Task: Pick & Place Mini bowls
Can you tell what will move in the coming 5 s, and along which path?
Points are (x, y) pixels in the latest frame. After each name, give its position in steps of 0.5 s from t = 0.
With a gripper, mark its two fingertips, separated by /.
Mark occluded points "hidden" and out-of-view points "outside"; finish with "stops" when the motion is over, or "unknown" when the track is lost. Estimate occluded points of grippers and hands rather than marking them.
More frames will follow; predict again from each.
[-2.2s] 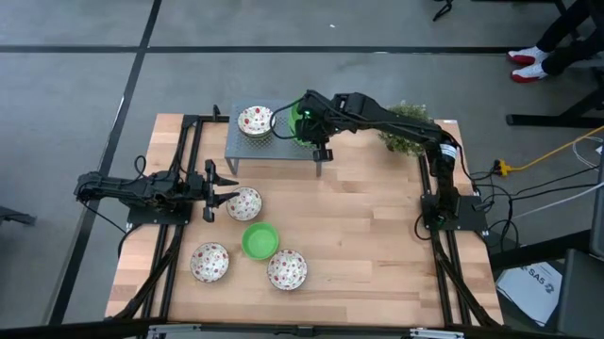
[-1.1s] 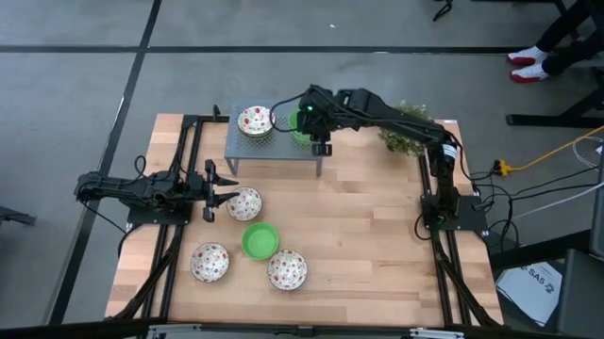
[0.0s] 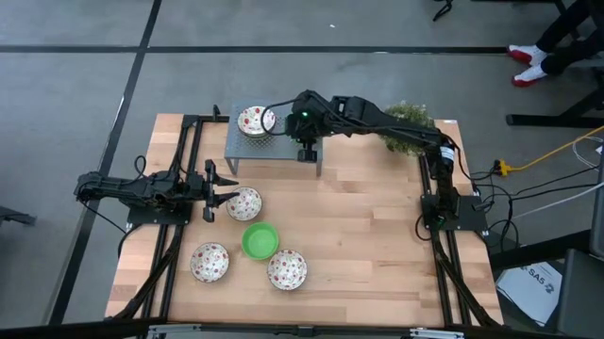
floral mini bowl: (287, 269) (287, 269) (287, 269) (287, 269) (287, 269) (287, 269) (290, 267) (296, 257) (293, 252) (277, 226) (256, 186)
robot's right gripper: (293, 133)/(293, 131) (285, 153)/(285, 150) (281, 210)/(280, 194) (287, 263)/(284, 244) (301, 282)/(295, 266) (305, 286)/(298, 271) (304, 282)/(298, 270) (302, 275)/(301, 274) (299, 271)/(299, 270) (278, 256)/(278, 255) (251, 217)/(251, 216)

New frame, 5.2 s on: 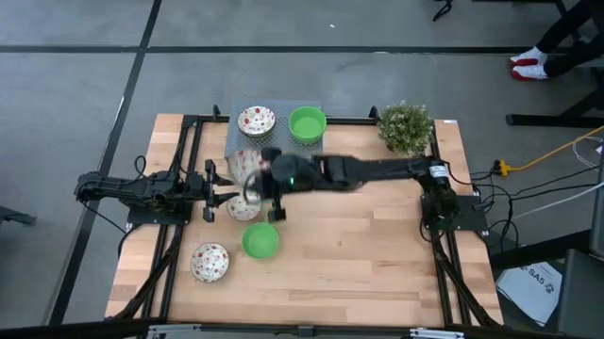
floral mini bowl: (247, 169) (254, 145) (260, 120) (267, 95) (263, 104) (261, 111) (261, 115) (262, 117) stops
robot's right gripper: (249, 189)/(249, 188) (257, 125)/(257, 124) (262, 104)/(262, 103) (264, 111)/(264, 111) (261, 118)/(261, 118) (262, 129)/(262, 128) (264, 131)/(264, 130) (264, 133)/(263, 129) (261, 129)/(261, 125) (262, 138)/(262, 135) (270, 151)/(270, 148)

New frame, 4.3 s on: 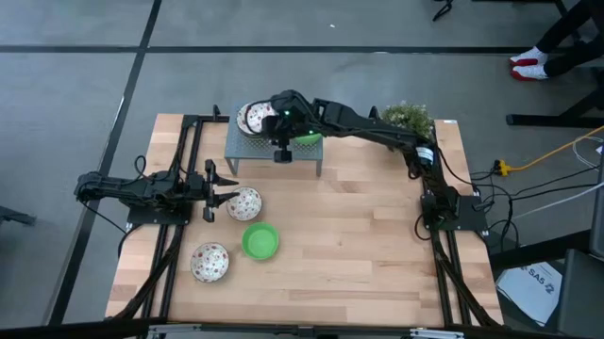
green mini bowl: (260, 241) (260, 241) (260, 241) (260, 241) (260, 241) (260, 241) (260, 241) (259, 241) (258, 241) (250, 227) (257, 185)
robot's right gripper: (263, 135)/(263, 132) (265, 144)/(266, 141) (267, 156)/(267, 152) (264, 169)/(267, 155) (260, 195)/(261, 179) (261, 242)/(258, 225) (264, 268)/(259, 252) (264, 265)/(261, 257) (260, 258)/(260, 258) (253, 245)/(253, 245) (250, 211)/(250, 211)

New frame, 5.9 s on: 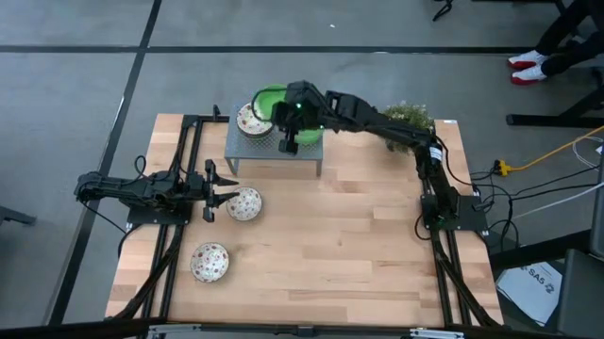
green mini bowl: (276, 103) (302, 101) (307, 112) (306, 118) (306, 121) stops
robot's right gripper: (273, 120)/(273, 120) (294, 116)/(294, 115) (303, 123)/(303, 122) (298, 129)/(298, 129) (296, 134)/(300, 127) (294, 135)/(300, 121) (292, 134)/(297, 119) (286, 158)/(289, 140) (271, 215)/(272, 196) (271, 238)/(271, 220) (278, 247)/(278, 230)

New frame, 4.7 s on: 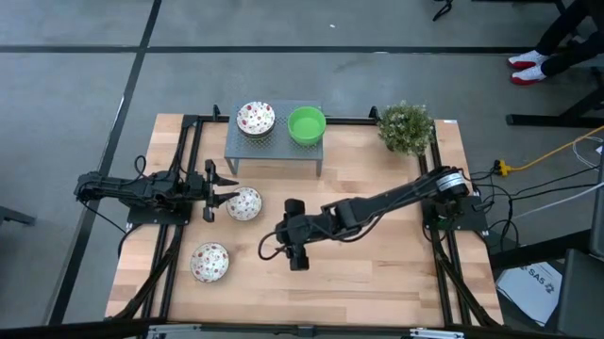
floral mini bowl: (243, 203) (243, 203) (243, 203) (243, 203) (243, 203) (243, 203) (243, 203) (243, 204) (251, 206) (261, 206) (264, 191)
robot's left gripper: (239, 184)/(239, 193) (239, 184)/(239, 193) (239, 189)/(238, 196) (238, 199)/(236, 208) (250, 204)/(248, 213) (245, 213)/(244, 222) (245, 219)/(243, 227) (246, 219)/(246, 225) (251, 223)/(251, 223) (265, 224)/(265, 225) (266, 215)/(266, 215)
robot's right gripper: (275, 246)/(275, 229) (276, 240)/(278, 224) (274, 235)/(280, 221) (274, 235)/(281, 221) (309, 246)/(315, 233) (335, 259)/(340, 245) (333, 253)/(339, 239) (329, 249)/(334, 235) (330, 250)/(333, 235) (332, 258)/(332, 242) (326, 253)/(327, 237)

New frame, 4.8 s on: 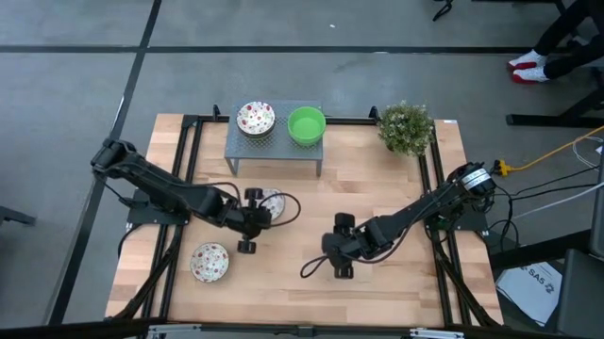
floral mini bowl: (267, 205) (259, 170) (246, 104) (253, 110) (256, 115) stops
robot's left gripper: (269, 223)/(269, 223) (266, 190)/(266, 190) (256, 122)/(256, 122) (262, 126)/(262, 126) (261, 129)/(261, 130) (259, 125)/(262, 132) (262, 107)/(265, 116) (253, 141)/(254, 151) (219, 205)/(219, 215) (202, 249)/(201, 260) (208, 271)/(205, 282)
robot's right gripper: (330, 255)/(330, 239) (325, 250)/(326, 234) (321, 237)/(323, 222) (318, 225)/(323, 211) (318, 222)/(323, 208) (317, 217)/(323, 204) (317, 217)/(323, 204) (318, 224)/(321, 210) (316, 230)/(320, 217) (316, 233)/(321, 220) (317, 239)/(322, 226)

